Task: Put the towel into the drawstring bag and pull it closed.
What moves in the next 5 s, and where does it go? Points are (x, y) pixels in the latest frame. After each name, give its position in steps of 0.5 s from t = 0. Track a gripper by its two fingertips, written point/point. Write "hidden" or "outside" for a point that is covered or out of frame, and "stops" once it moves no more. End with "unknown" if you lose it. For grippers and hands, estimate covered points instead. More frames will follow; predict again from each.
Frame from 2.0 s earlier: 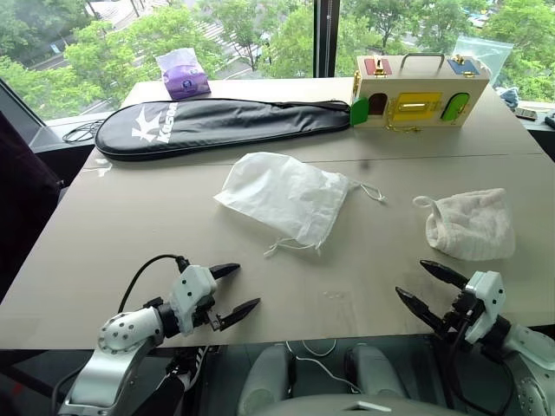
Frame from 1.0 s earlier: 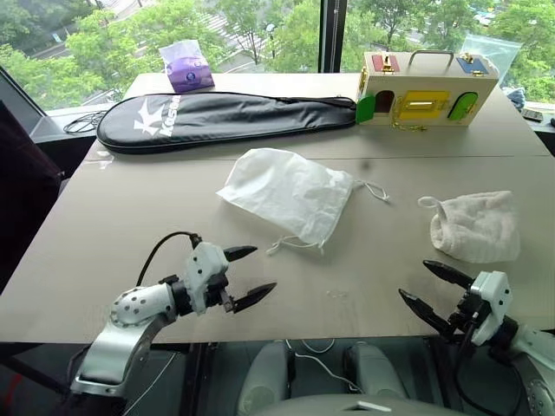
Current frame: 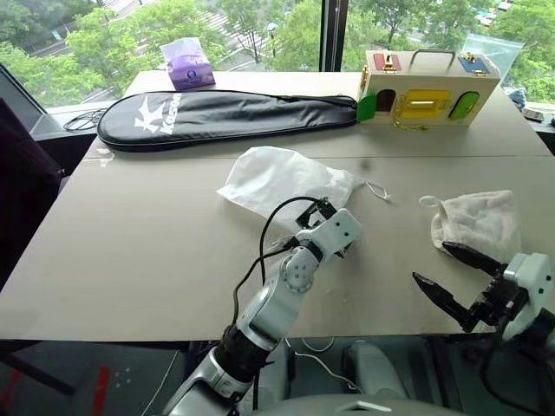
white drawstring bag: (287, 194) (285, 186) (279, 180) (271, 174) (267, 166) (271, 166) (281, 165) (295, 162) (307, 158) (303, 153) (275, 137)
cream towel: (473, 225) (473, 225) (473, 225) (473, 225) (473, 225) (468, 218) (455, 210) (434, 200) (393, 162) (393, 128) (329, 182)
left gripper: (324, 199)/(342, 231) (307, 184)/(328, 218) (295, 180)/(314, 213) (305, 198)/(311, 200) (298, 174)/(303, 176) (295, 166)/(300, 167) (295, 161)/(301, 163) (299, 153)/(304, 156) (310, 149)/(312, 153) (315, 146)/(317, 150) (324, 154)/(326, 158)
right gripper: (412, 273)/(442, 243) (417, 279)/(447, 249) (417, 276)/(449, 246) (418, 273)/(450, 244) (454, 263)/(493, 239) (473, 236)/(487, 210) (457, 221)/(466, 203) (437, 203)/(441, 195) (401, 175)/(406, 169) (390, 155)/(396, 153) (335, 189)/(340, 186)

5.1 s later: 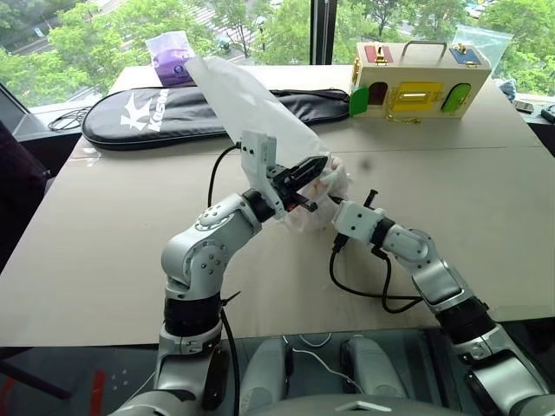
white drawstring bag: (269, 134) (269, 134) (274, 140) (276, 149) (271, 167) (267, 159) (261, 149) (258, 160) (275, 195) (265, 185) (262, 184)
cream towel: (317, 192) (318, 188) (323, 183) (329, 184) (335, 206) (321, 191) (311, 173) (299, 166) (309, 203) (299, 196) (296, 198)
left gripper: (326, 156)/(328, 159) (326, 167)/(328, 171) (325, 178)/(326, 182) (320, 185)/(321, 188) (301, 173)/(302, 177) (308, 185)/(308, 188) (316, 198)/(317, 202) (319, 205)/(320, 208) (298, 183)/(299, 186) (286, 166)/(287, 170) (285, 178)/(286, 181)
right gripper: (324, 196)/(329, 192) (324, 193)/(329, 188) (327, 187)/(332, 180) (331, 190)/(338, 178) (336, 224)/(357, 198) (325, 204)/(339, 185) (317, 183)/(323, 174) (304, 185)/(310, 178) (330, 205)/(334, 199) (345, 209)/(363, 191) (310, 225)/(324, 206)

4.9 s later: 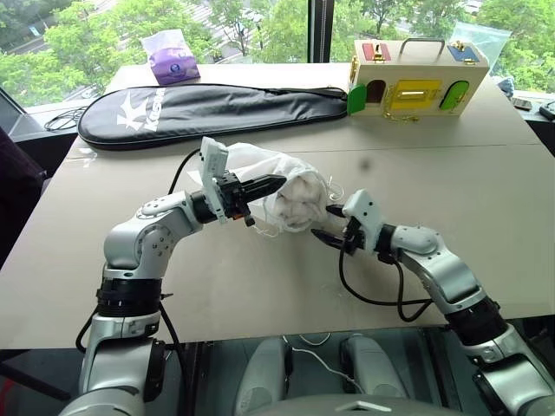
white drawstring bag: (263, 184) (260, 183) (256, 180) (254, 178) (254, 175) (265, 172) (275, 169) (281, 168) (289, 169) (290, 166) (298, 141)
cream towel: (297, 198) (293, 198) (276, 185) (273, 186) (272, 186) (282, 183) (291, 179) (299, 178) (306, 179) (305, 175) (305, 148)
left gripper: (285, 177)/(286, 180) (286, 182)/(287, 185) (299, 182)/(300, 186) (286, 178)/(287, 181) (279, 174)/(280, 177) (283, 173)/(284, 176) (287, 172)/(288, 175) (275, 174)/(287, 186) (275, 213)/(286, 225) (267, 202)/(271, 206) (183, 107)/(189, 109)
right gripper: (310, 230)/(326, 207) (309, 208)/(315, 203) (277, 191)/(284, 183) (315, 194)/(327, 182) (333, 187)/(349, 174) (362, 185)/(372, 177) (390, 183)/(395, 180) (400, 176)/(405, 173) (396, 175)/(400, 173) (408, 173)/(413, 171) (475, 122)/(481, 121)

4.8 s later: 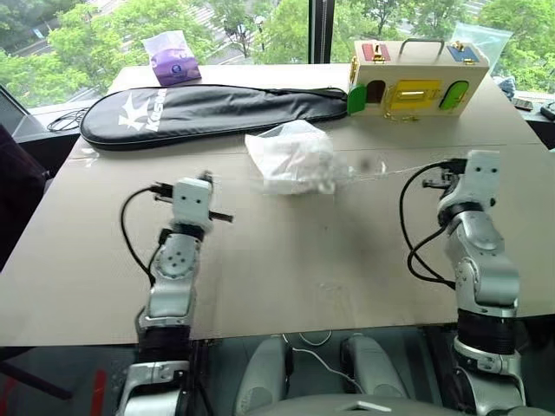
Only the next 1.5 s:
white drawstring bag: (293, 159) (305, 114) (314, 119) (324, 108)
cream towel: (303, 163) (310, 127) (312, 144) (318, 145)
left gripper: (206, 172)/(211, 173) (149, 10)/(156, 11) (162, 22)/(169, 23) (172, 49)/(178, 51)
right gripper: (447, 165)/(453, 163) (515, 59)/(523, 59) (536, 26)/(542, 26) (551, 28)/(553, 29)

